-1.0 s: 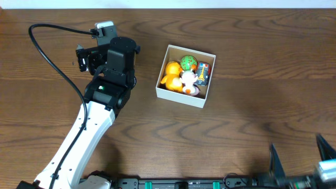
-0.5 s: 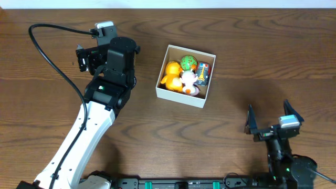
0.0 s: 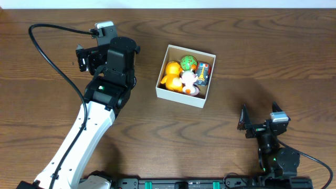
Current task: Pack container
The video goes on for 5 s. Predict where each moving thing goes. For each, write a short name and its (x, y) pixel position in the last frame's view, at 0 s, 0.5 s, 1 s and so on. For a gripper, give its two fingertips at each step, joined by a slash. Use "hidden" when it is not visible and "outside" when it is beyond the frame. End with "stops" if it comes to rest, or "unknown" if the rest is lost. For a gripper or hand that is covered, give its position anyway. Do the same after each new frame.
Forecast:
robot's left gripper: (80, 46)/(110, 41) (80, 46)/(110, 41) (80, 46)/(110, 41) (80, 46)/(110, 41) (61, 58)/(96, 49) outside/(20, 119) (36, 135)/(72, 121) (68, 121)/(95, 110) (77, 121)/(103, 111) (78, 120)/(104, 110) (82, 112)/(110, 109)

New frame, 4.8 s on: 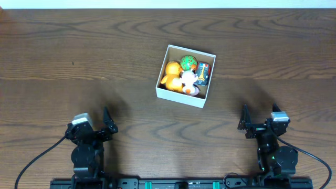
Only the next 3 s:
robot's left gripper: (79, 115)/(106, 108) (85, 111)/(113, 110) stops

